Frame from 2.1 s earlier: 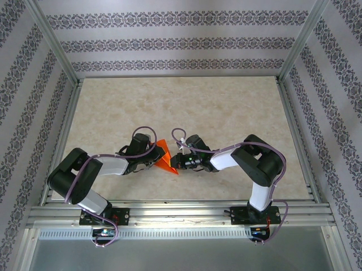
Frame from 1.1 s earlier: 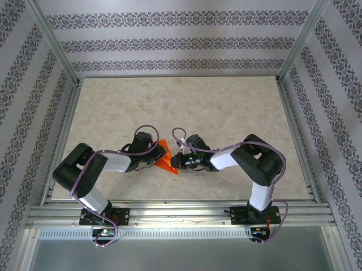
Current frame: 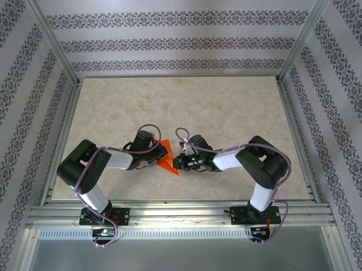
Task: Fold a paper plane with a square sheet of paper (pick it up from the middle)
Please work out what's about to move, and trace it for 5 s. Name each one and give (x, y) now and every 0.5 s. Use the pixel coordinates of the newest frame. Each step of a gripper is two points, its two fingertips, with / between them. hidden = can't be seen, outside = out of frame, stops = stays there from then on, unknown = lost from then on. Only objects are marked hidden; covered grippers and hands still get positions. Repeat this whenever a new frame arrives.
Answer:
robot's right gripper: (172, 166)/(173, 166) (173, 167)/(174, 167) (175, 170)/(176, 170) (178, 173)/(179, 173) (179, 173)/(180, 174) (178, 172)/(181, 173) (174, 169)/(177, 169) (175, 171)/(178, 171) stops

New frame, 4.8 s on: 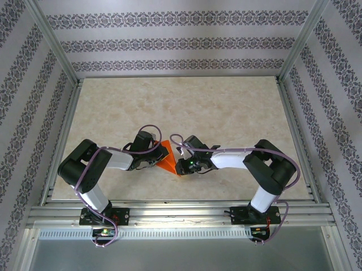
robot's right gripper: (177, 172)/(178, 171) (176, 171)/(179, 171) (177, 172)/(179, 172) (177, 172)/(179, 172) (177, 172)/(179, 172) (174, 165)/(174, 165) (171, 170)/(171, 170) (172, 172)/(172, 172) (173, 172)/(174, 172) (173, 172)/(174, 172) (178, 174)/(179, 174)

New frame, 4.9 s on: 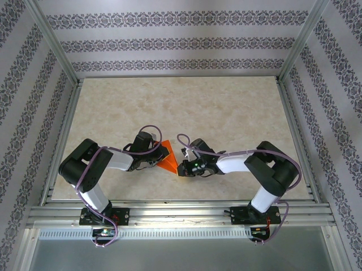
robot's left gripper: (169, 153)/(169, 153) (169, 153)/(169, 153) (169, 153)/(169, 153) (169, 153)/(169, 153) (169, 151)/(170, 150) (171, 155)/(171, 155) (165, 153)/(166, 152) (158, 147)/(159, 146) (154, 142)/(154, 142) (156, 132)/(157, 131) (166, 153)/(167, 153)
robot's right gripper: (177, 174)/(178, 174) (178, 172)/(179, 172) (170, 167)/(171, 167) (173, 167)/(174, 168) stops

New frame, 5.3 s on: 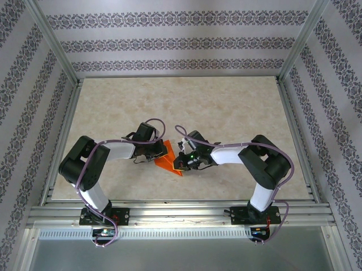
robot's left gripper: (166, 153)/(167, 153) (166, 153)/(167, 153) (166, 153)/(167, 153) (166, 153)/(167, 153) (166, 153)/(167, 153) (168, 149)/(169, 148) (169, 159)/(170, 158) (165, 155)/(165, 155) (154, 146)/(155, 146) (159, 138)/(159, 138) (169, 158)/(170, 158)
robot's right gripper: (173, 168)/(173, 168) (167, 163)/(167, 163) (176, 170)/(176, 170) (184, 177)/(184, 177) (174, 165)/(174, 165) (176, 168)/(176, 168) stops

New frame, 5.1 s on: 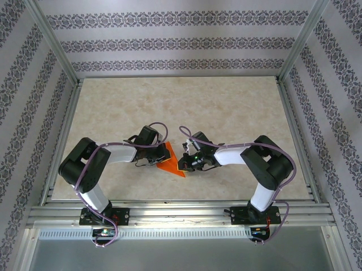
robot's right gripper: (178, 169)/(178, 169) (185, 175)/(188, 176) (185, 176)/(188, 177) (184, 176)/(187, 177) (184, 176)/(187, 177) (183, 176)/(187, 177) (182, 172)/(185, 174) (181, 169)/(184, 170) (184, 173)/(188, 174) stops

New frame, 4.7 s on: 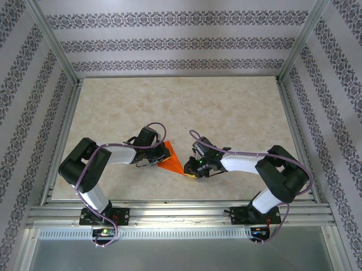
orange folded paper: (167, 158) (167, 158) (167, 158) (167, 158) (167, 158) (167, 157) (167, 157) (170, 154) (184, 142) (198, 129) (199, 135)
robot's left gripper: (170, 156)/(170, 156) (170, 156)/(170, 156) (170, 156)/(170, 156) (170, 156)/(170, 156) (170, 156)/(170, 156) (170, 156)/(170, 156) (170, 156)/(170, 156) (170, 156)/(170, 156) (168, 141)/(172, 138) (156, 141)/(162, 139) (142, 142)/(152, 138)
robot's right gripper: (184, 173)/(187, 174) (184, 173)/(187, 174) (183, 173)/(186, 175) (182, 174)/(185, 175) (182, 174)/(185, 175) (182, 174)/(184, 175) (176, 170)/(179, 172) (176, 171)/(177, 171) (183, 163)/(183, 163) (210, 143)/(210, 143) (211, 151)/(211, 151)

